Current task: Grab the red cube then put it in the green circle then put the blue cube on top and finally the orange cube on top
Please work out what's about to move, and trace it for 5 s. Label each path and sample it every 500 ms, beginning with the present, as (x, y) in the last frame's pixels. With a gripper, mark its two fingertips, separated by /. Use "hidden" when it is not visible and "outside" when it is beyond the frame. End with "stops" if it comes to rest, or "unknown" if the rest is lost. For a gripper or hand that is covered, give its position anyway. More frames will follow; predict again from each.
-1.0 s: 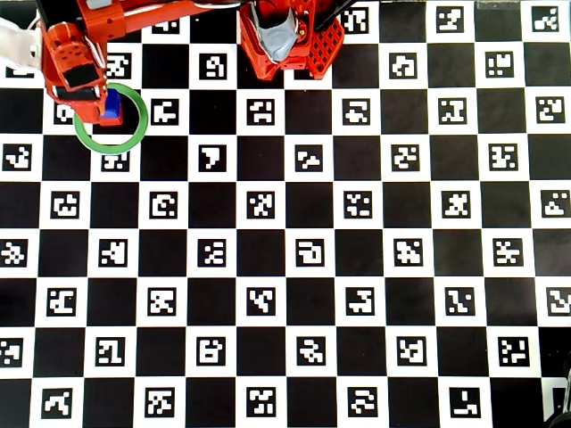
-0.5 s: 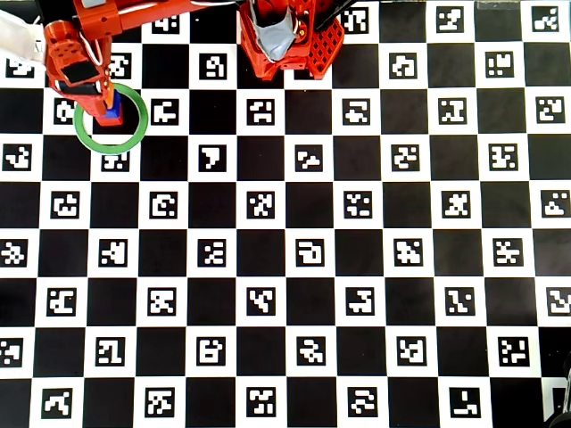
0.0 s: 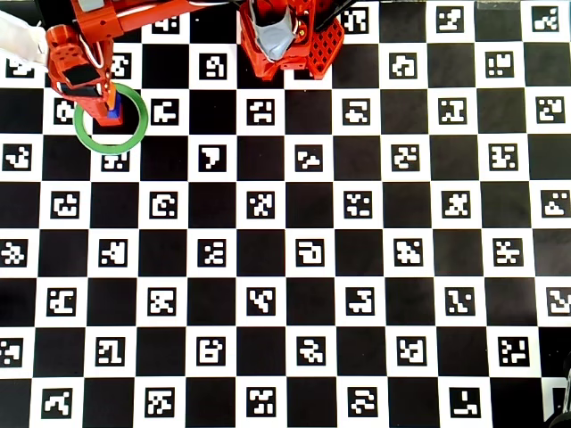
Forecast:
red robot gripper: (103, 116)/(99, 88) (105, 116)/(100, 89) (105, 116)/(100, 89) (104, 121)/(100, 89) (102, 131)/(99, 88) (96, 137)/(94, 87) (89, 145)/(89, 93) (112, 171)/(115, 123) (167, 192)/(174, 156) (227, 194)/(233, 168) (259, 185)/(264, 167)

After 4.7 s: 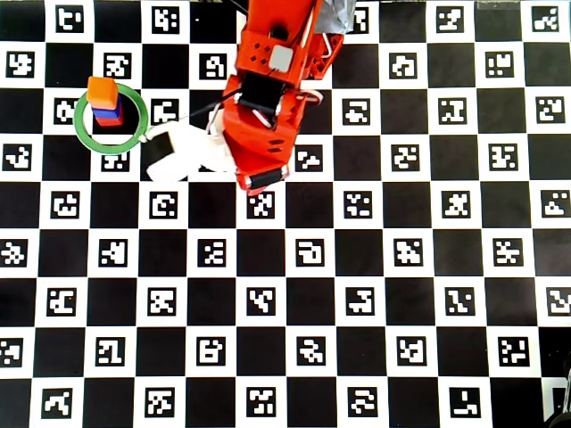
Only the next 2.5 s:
red robot gripper: (252, 194)/(257, 173) (265, 178)/(269, 162) (278, 162)/(280, 152) (284, 151)/(287, 144) (279, 142)/(285, 137) (277, 141)/(283, 136)

